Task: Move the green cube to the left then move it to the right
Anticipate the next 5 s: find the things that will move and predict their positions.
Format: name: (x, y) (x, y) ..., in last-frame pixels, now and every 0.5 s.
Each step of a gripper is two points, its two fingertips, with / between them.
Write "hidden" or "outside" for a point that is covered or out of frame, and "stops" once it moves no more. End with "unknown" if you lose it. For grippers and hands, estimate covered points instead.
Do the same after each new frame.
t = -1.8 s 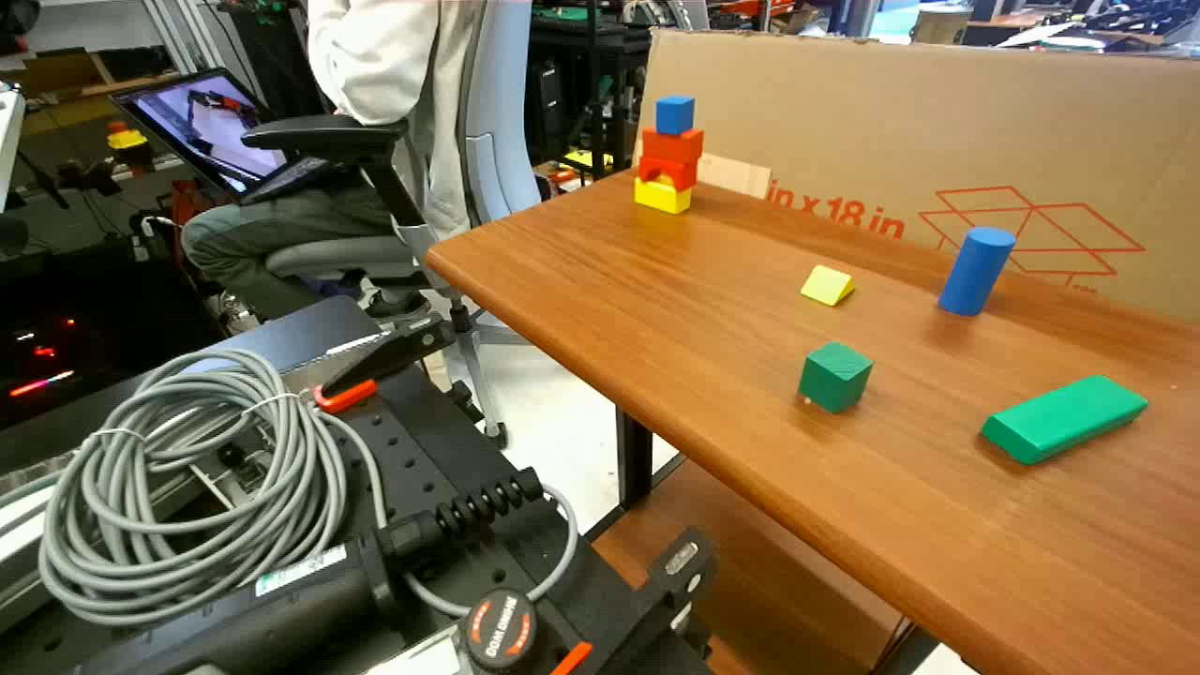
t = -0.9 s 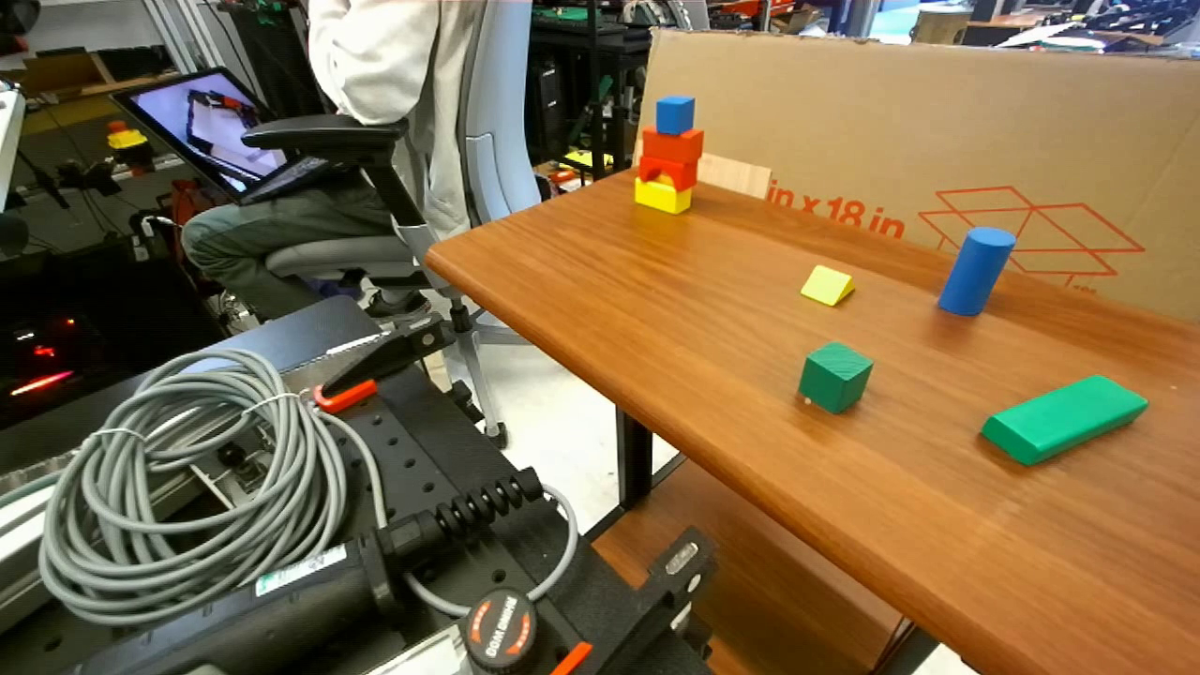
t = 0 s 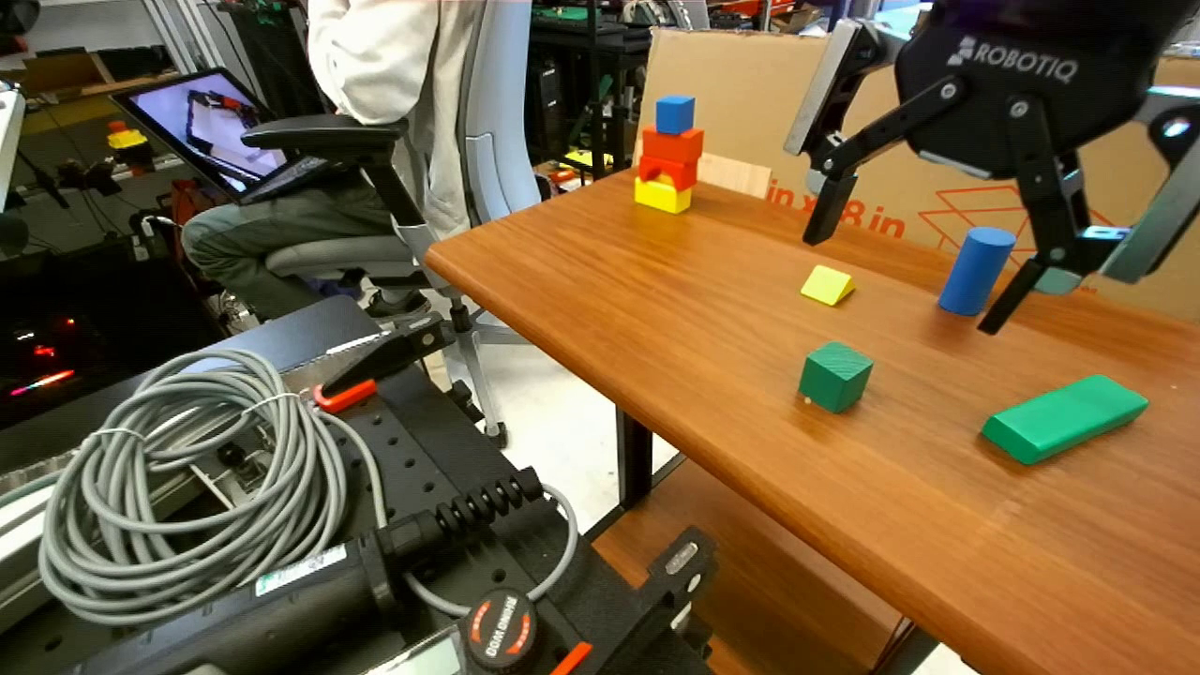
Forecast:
green cube: (836, 377) (836, 377) (836, 377) (837, 377) (847, 377) (851, 325) (756, 213) (673, 247) (640, 269) stops
gripper: (982, 329)/(819, 249) (962, 378)/(809, 305) (938, 408)/(794, 337) (907, 422)/(788, 364) (868, 415)/(819, 391) (872, 350)/(822, 331) (769, 226)/(727, 217) (669, 259)/(635, 250) (648, 292)/(617, 283) (660, 281)/(596, 263) (670, 211)/(577, 194)

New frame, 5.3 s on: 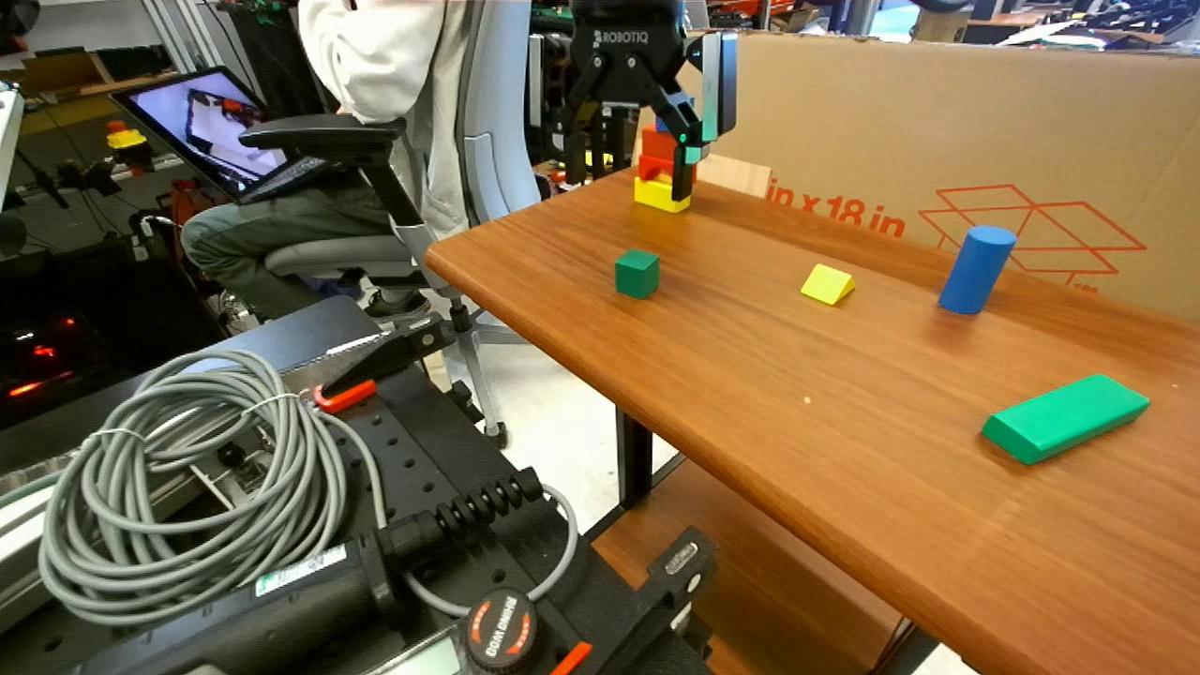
green cube: (637, 274) (637, 274) (637, 274) (645, 274) (712, 275) (767, 285) (807, 310) (828, 352) (833, 373) stops
gripper: (678, 199)/(582, 184) (678, 248)/(586, 230) (680, 292)/(598, 273) (658, 285)/(625, 278) (721, 289)/(682, 279) (797, 308)/(751, 292) (828, 328)/(780, 310) (845, 384)/(798, 361) (849, 397)/(804, 374) (843, 392)/(797, 370) (842, 389)/(796, 369)

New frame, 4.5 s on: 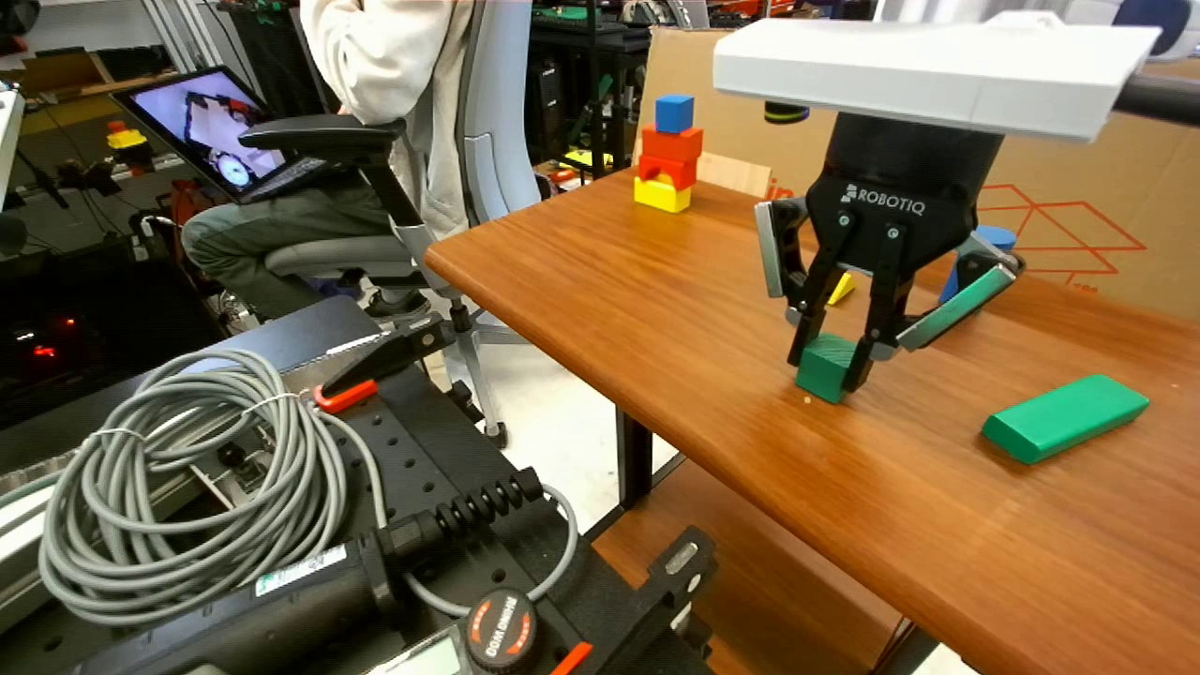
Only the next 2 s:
gripper: (843, 392)/(798, 370) (842, 389)/(796, 369) (843, 389)/(796, 371) (838, 409)/(779, 384) (864, 438)/(739, 382)

